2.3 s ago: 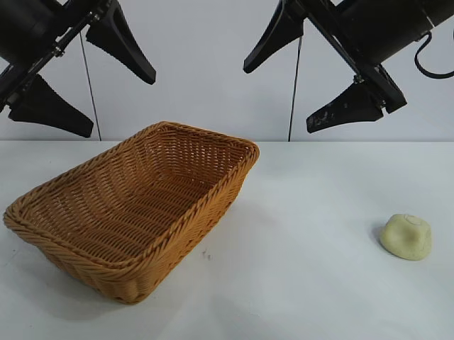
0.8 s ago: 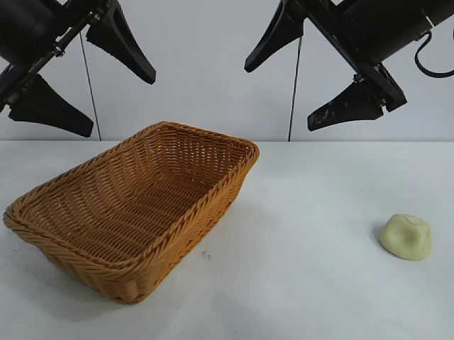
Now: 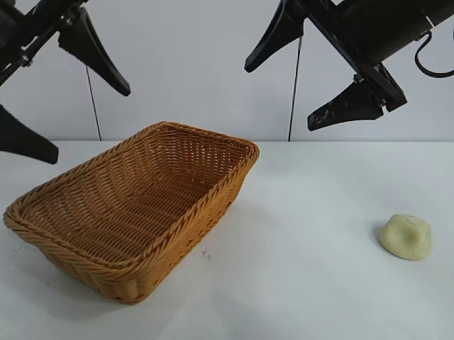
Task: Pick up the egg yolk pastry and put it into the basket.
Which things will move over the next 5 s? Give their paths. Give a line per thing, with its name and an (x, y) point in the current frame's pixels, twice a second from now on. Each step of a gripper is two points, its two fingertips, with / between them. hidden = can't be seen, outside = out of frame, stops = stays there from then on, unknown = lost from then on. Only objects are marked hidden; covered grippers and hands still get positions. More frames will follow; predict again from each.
brown wicker basket: (132, 210) (132, 210) (132, 210) (132, 210) (132, 210) (146, 199) (164, 183) (182, 167) (192, 174) (197, 189) (202, 204)
left gripper: (128, 94)/(55, 161) (105, 130)/(31, 196) (81, 165)/(6, 231) (92, 203)/(15, 269) (102, 245)/(43, 301) (102, 240)/(60, 283) (101, 220)/(72, 251) (99, 200)/(84, 219) (98, 196)/(80, 203) (103, 205)/(82, 207) (111, 217)/(87, 216)

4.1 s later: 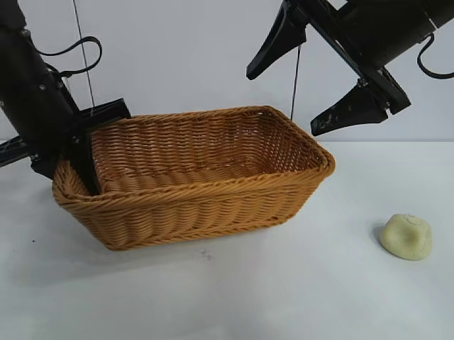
brown wicker basket: (194, 177) (199, 192) (204, 207) (206, 213) stops
left gripper: (97, 197)/(78, 201) (105, 208)/(83, 209) (113, 219)/(89, 218) (128, 208)/(84, 215) (138, 166)/(70, 185) (88, 125)/(25, 130) (31, 121)/(0, 126) outside outside outside outside

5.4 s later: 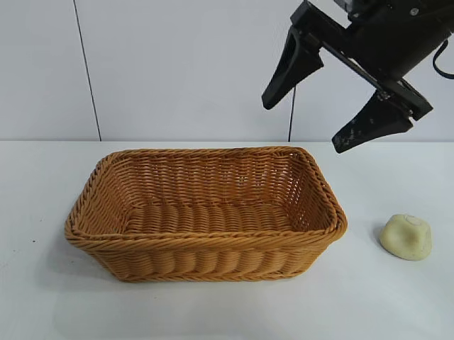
pale yellow egg yolk pastry: (406, 237) (406, 237) (406, 237) (406, 237) (404, 237) (406, 213) (416, 146) (394, 94) (303, 92) (254, 116) (233, 159)
right gripper: (266, 107)/(336, 148) (347, 129)/(429, 135) (370, 160)/(450, 163) (367, 200)/(445, 205) (374, 230)/(434, 234) (391, 217)/(425, 215) (405, 152)/(432, 145) (381, 99)/(411, 92) (290, 98)/(321, 90) (237, 118)/(277, 109) (210, 152)/(264, 143)

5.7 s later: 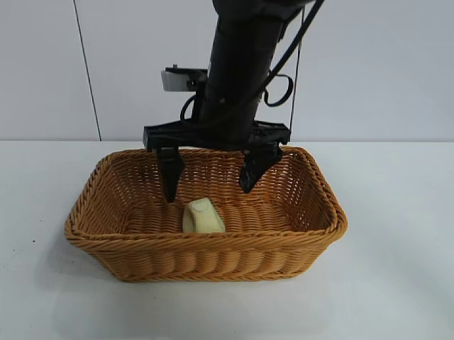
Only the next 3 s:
right gripper: (170, 201)/(245, 191) (240, 159)/(312, 152) (309, 117)/(379, 113) (362, 98)/(427, 96) (395, 109)/(450, 108) outside outside

